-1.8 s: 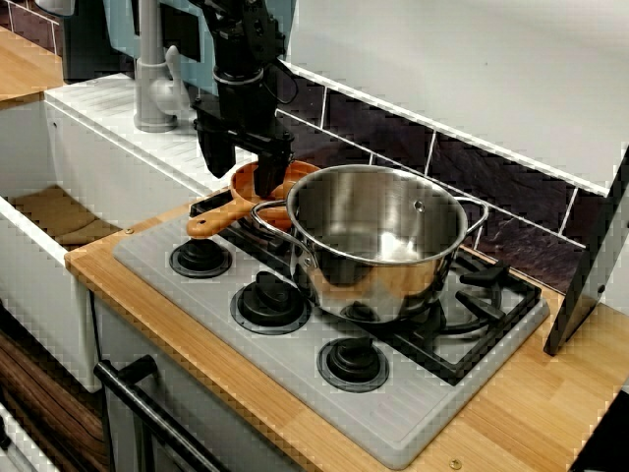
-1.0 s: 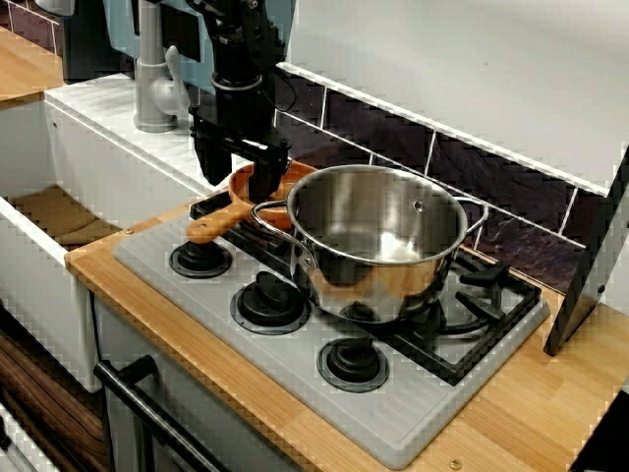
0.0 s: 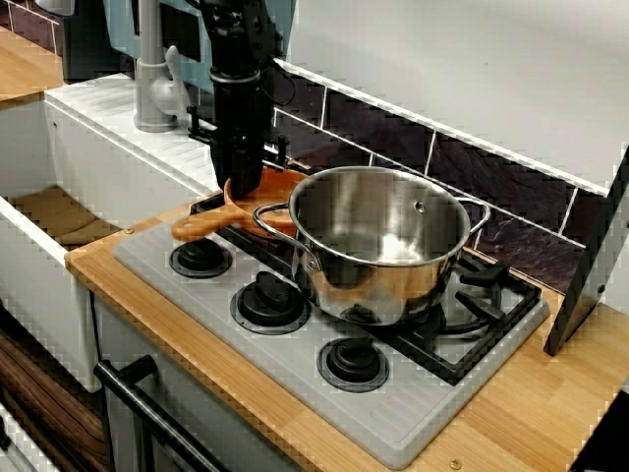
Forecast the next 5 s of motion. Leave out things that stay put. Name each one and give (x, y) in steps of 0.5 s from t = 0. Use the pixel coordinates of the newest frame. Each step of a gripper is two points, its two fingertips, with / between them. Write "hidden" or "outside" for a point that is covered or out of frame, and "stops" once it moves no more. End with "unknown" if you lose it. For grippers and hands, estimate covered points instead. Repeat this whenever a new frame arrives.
orange frying pan: (258, 205) (255, 170) (260, 138) (265, 107) (272, 89) (279, 77) (281, 67) (272, 71) (266, 105) (262, 136) (264, 158)
black robot gripper: (226, 191)/(240, 198) (219, 157)/(232, 164) (222, 123)/(234, 131) (224, 89)/(237, 97) (229, 68)/(243, 76) (234, 50)/(248, 59) (234, 37)/(248, 46) (228, 47)/(241, 56) (225, 86)/(239, 94) (224, 121)/(238, 129) (229, 141)/(243, 149)

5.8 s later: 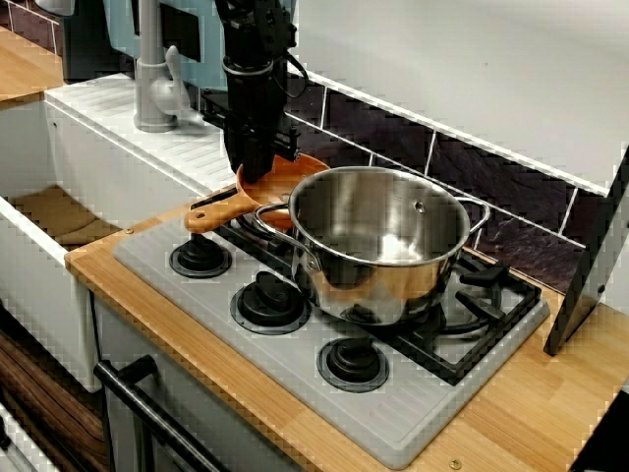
orange frying pan: (268, 194) (266, 200) (266, 200) (266, 200) (266, 200) (266, 200) (266, 200) (266, 200) (266, 200) (263, 194) (260, 183)
black robot gripper: (237, 174)/(251, 182) (225, 174)/(255, 188) (207, 154)/(251, 173) (185, 151)/(227, 169) (167, 158)/(205, 176) (169, 172)/(206, 193) (183, 191)/(219, 215) (195, 207)/(231, 232) (200, 217)/(236, 244) (202, 219)/(225, 235) (197, 206)/(220, 222)

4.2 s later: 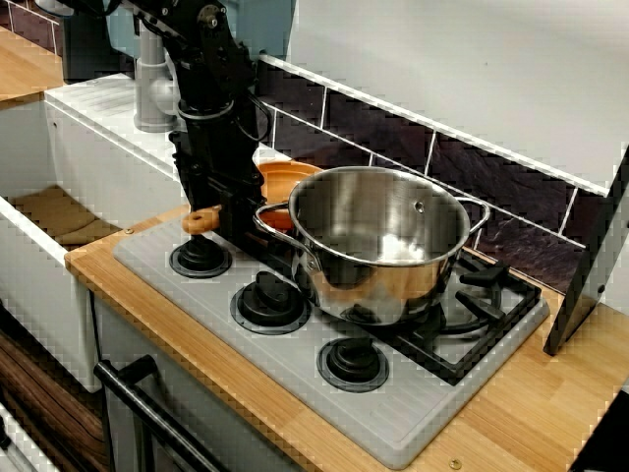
orange frying pan: (265, 198) (262, 192) (258, 175) (254, 138) (248, 120) (263, 119) (273, 114) (285, 122) (284, 134) (277, 137) (266, 121)
black robot gripper: (204, 222)/(228, 239) (200, 216)/(223, 232) (194, 198)/(218, 213) (185, 162)/(210, 178) (177, 152)/(201, 168) (191, 166)/(214, 181) (201, 168)/(223, 184) (215, 180)/(237, 196) (214, 190)/(236, 206) (208, 190)/(230, 206) (197, 167)/(219, 182)

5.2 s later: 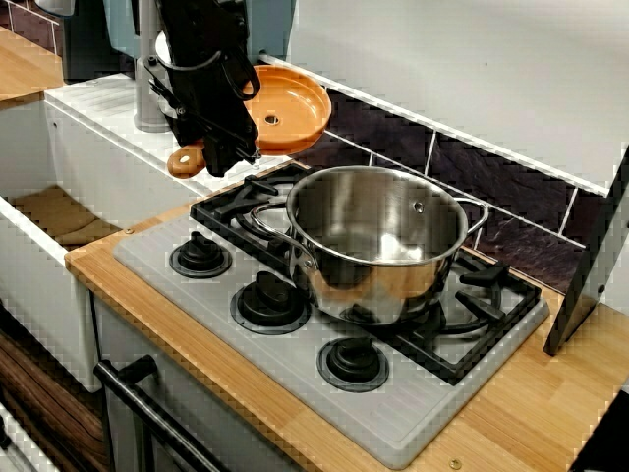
orange frying pan: (262, 117) (261, 147) (264, 166) (265, 174) (265, 181) (264, 183) stops
black robot gripper: (195, 161)/(217, 176) (196, 183)/(219, 198) (203, 197)/(226, 213) (205, 204)/(228, 220) (208, 211)/(230, 227) (199, 204)/(229, 225) (183, 189)/(226, 215) (156, 154)/(199, 172) (145, 131)/(188, 146) (152, 118)/(193, 137) (191, 127)/(233, 149)

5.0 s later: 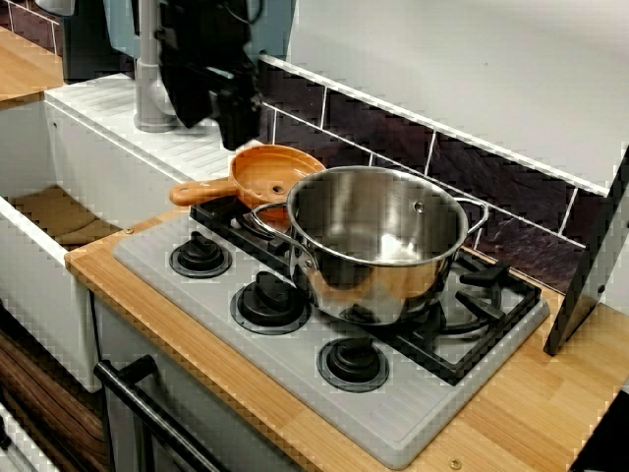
black robot gripper: (191, 127)/(233, 149) (216, 131)/(260, 153) (252, 141)/(296, 166) (270, 146)/(315, 173) (260, 140)/(305, 162) (249, 138)/(293, 161) (238, 138)/(281, 160) (227, 139)/(270, 160) (222, 148)/(264, 169) (221, 163)/(262, 186) (225, 166)/(256, 184)

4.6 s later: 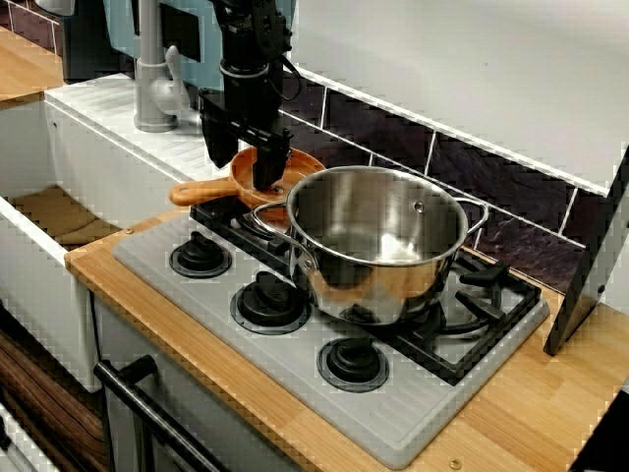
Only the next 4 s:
orange frying pan: (260, 183) (261, 182) (262, 182) (257, 166) (251, 150) (245, 127) (239, 99) (233, 74) (227, 46)
black robot gripper: (221, 166)/(262, 190) (227, 166)/(254, 182) (232, 166)/(246, 175) (225, 151)/(239, 159) (218, 136)/(233, 144) (212, 114)/(227, 121) (206, 87)/(221, 94) (200, 63)/(216, 70) (194, 35)/(211, 42)

